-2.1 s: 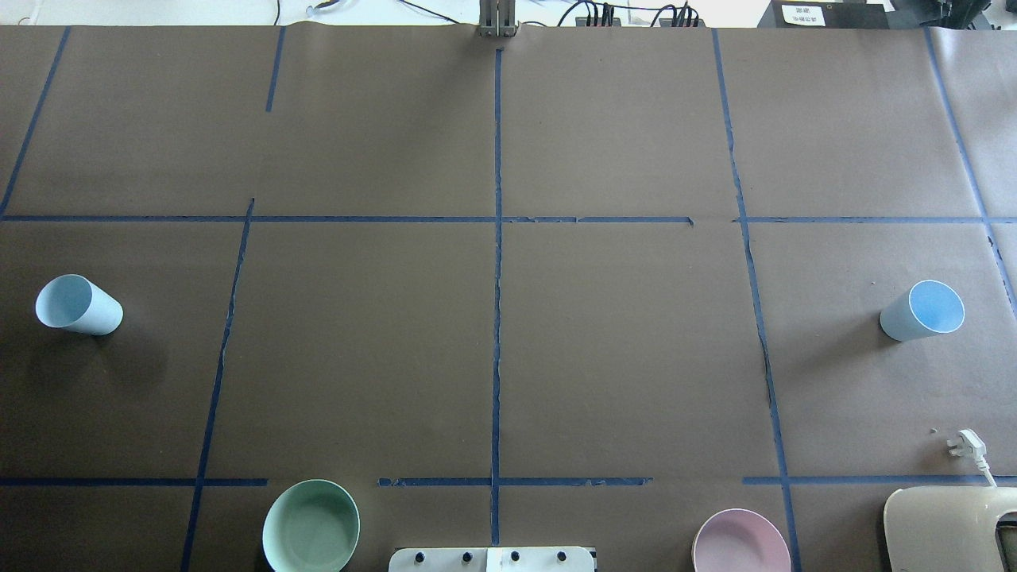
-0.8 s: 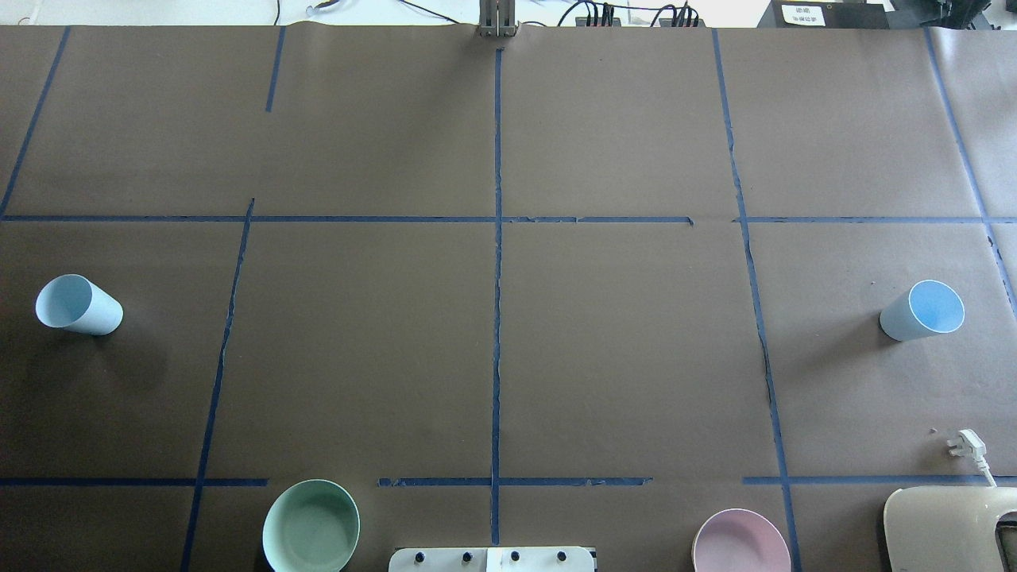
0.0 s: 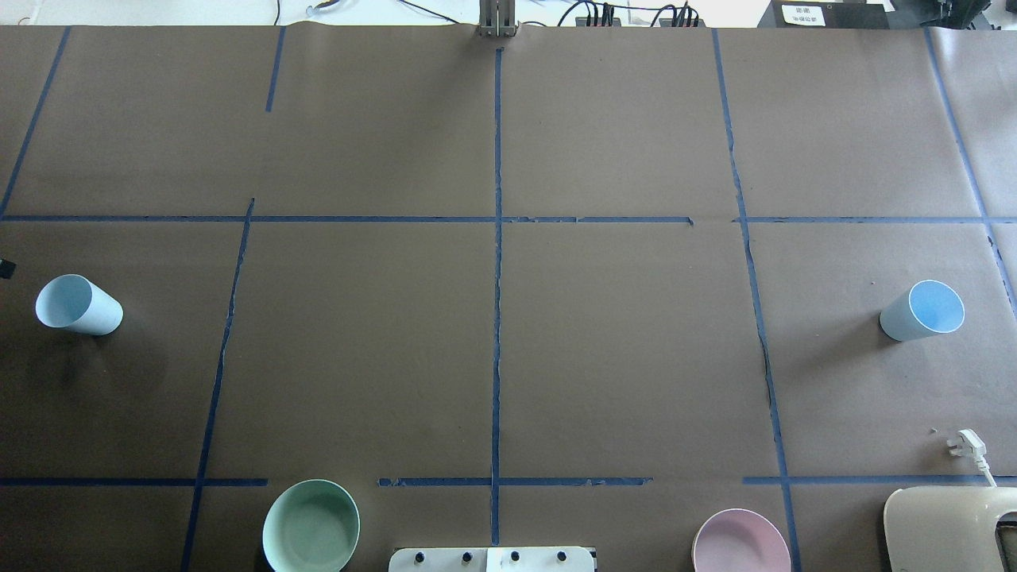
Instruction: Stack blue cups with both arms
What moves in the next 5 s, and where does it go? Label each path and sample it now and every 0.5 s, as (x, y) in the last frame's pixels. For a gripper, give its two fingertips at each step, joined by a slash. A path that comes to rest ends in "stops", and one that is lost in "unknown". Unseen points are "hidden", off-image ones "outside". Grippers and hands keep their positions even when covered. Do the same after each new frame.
light blue cup: (78, 305) (78, 305) (78, 305) (73, 307) (87, 297) (125, 265) (274, 265) (423, 265) (495, 265) stops
robot's left gripper: outside outside/(44, 283) (5, 297)/(60, 299) (32, 304)/(56, 305) (67, 291)/(70, 291) (139, 238)/(141, 238) (333, 243)/(335, 243) (462, 255)/(465, 255) (462, 262)/(482, 261) (391, 235)/(454, 234) (153, 212)/(217, 231)

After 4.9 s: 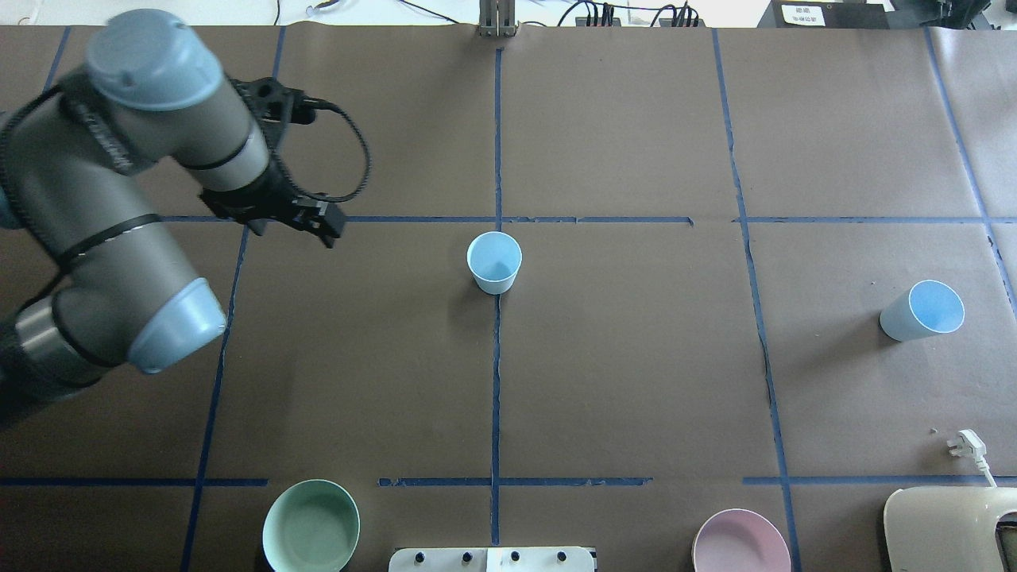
blue cup: (923, 310) (923, 310) (923, 310) (923, 310) (923, 310) (923, 310) (928, 313) (926, 310) (831, 279) (649, 226) (531, 229)
robot's left gripper: (242, 220)/(307, 234) outside outside outside stops
robot's right gripper: outside outside outside (950, 247)/(1006, 240) (938, 277)/(993, 270) (937, 305)/(989, 297) (939, 309)/(964, 306) (940, 299)/(942, 299) (838, 243)/(840, 243) (632, 224)/(635, 224) (535, 230)/(538, 231)

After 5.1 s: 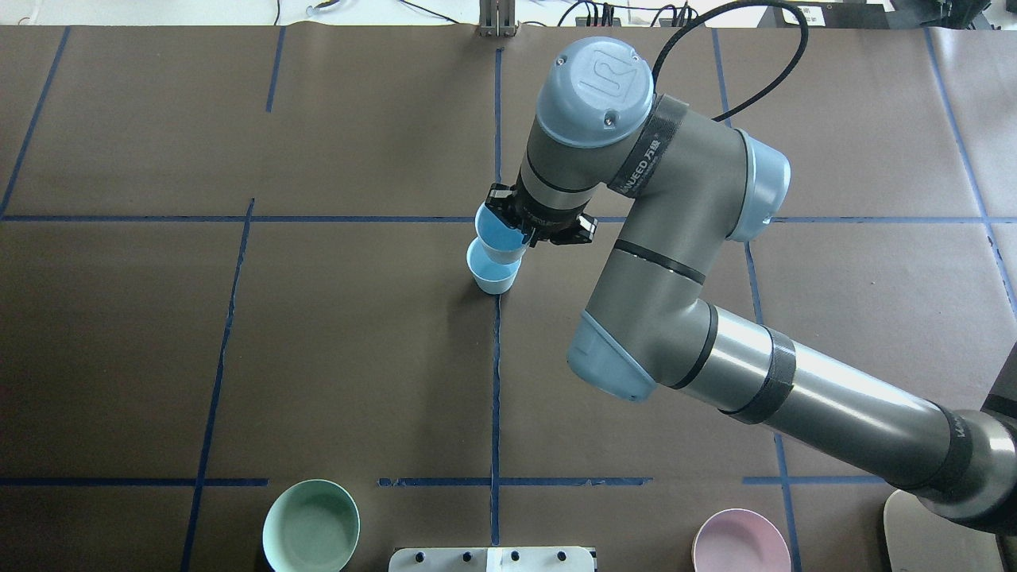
blue cup: (502, 232) (497, 244) (496, 253) stops
robot's right gripper: (529, 236)/(532, 237) (523, 246)/(525, 247) (521, 248)/(524, 249) (501, 243)/(546, 256) (575, 207)/(638, 216) (820, 188)/(876, 178) outside outside stops

